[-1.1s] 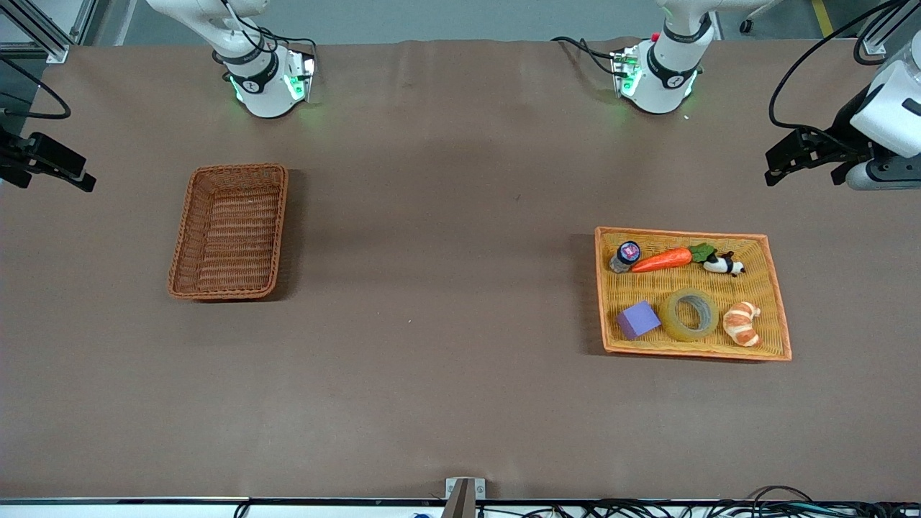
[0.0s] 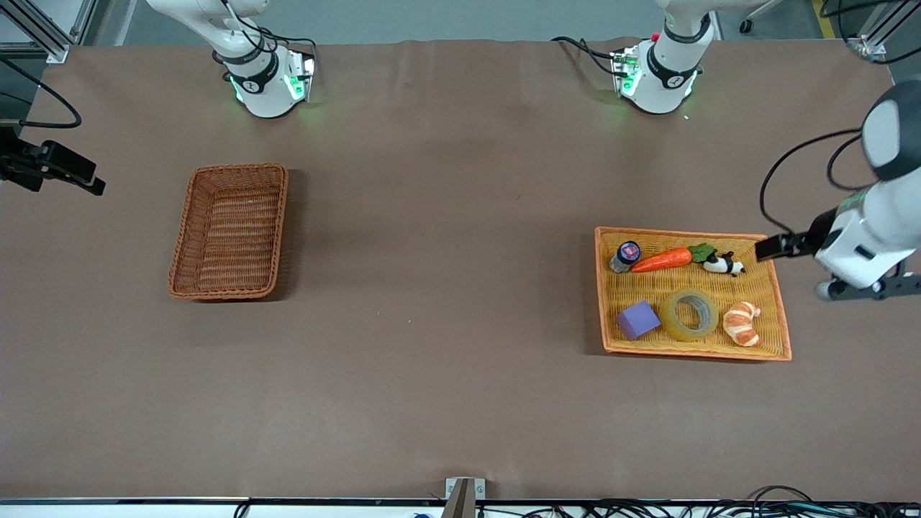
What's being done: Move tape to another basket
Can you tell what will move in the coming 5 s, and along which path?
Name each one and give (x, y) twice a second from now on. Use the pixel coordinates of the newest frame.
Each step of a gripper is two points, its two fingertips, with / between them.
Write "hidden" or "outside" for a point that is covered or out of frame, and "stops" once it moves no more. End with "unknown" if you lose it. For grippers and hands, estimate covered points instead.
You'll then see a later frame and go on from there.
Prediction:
yellowish tape roll: (689, 315) (689, 315) (689, 315) (689, 315) (689, 315) (683, 316) (599, 277) (482, 253) (439, 262) stops
robot's left gripper: (760, 256)/(813, 251) (726, 309)/(768, 304) (700, 316)/(736, 312) (699, 315)/(728, 311) (705, 313)/(714, 312) (716, 318)/(725, 317) (619, 273)/(630, 273) (491, 252)/(500, 252) (453, 258)/(461, 257) (474, 280)/(513, 275) (694, 246)/(757, 236)
robot's right gripper: (43, 186)/(100, 189) (42, 186)/(100, 189) (42, 186)/(100, 189) (42, 186)/(100, 189) (42, 186)/(99, 189) (41, 186)/(99, 189) (40, 186)/(97, 189) (32, 185)/(89, 190) (35, 187)/(92, 192) (109, 220)/(166, 217) (282, 256)/(332, 253)

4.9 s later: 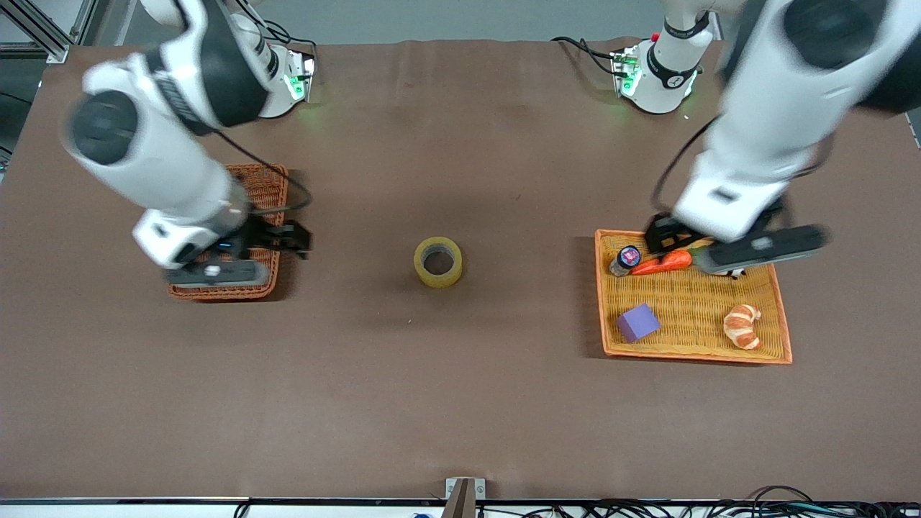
yellowish tape roll: (439, 262) (439, 262) (439, 262) (439, 262) (442, 262) (382, 255) (291, 236) (220, 217) (239, 218) (243, 224) (243, 224)
robot's left gripper: (659, 260)/(720, 249) (767, 226)/(834, 222) (791, 201)/(857, 199) (792, 181)/(859, 179) (780, 182)/(846, 182) (777, 178)/(843, 178) (772, 177)/(837, 178) (766, 182)/(831, 183) (764, 181)/(828, 183) stops
robot's right gripper: (253, 256)/(304, 253) (392, 257)/(434, 255) (405, 262)/(442, 257) (408, 262)/(442, 257) (418, 264)/(426, 264) (359, 254)/(369, 254) (200, 229)/(210, 228) (196, 222)/(205, 220) (217, 223)/(225, 221) (219, 229)/(231, 227) (166, 226)/(206, 221)

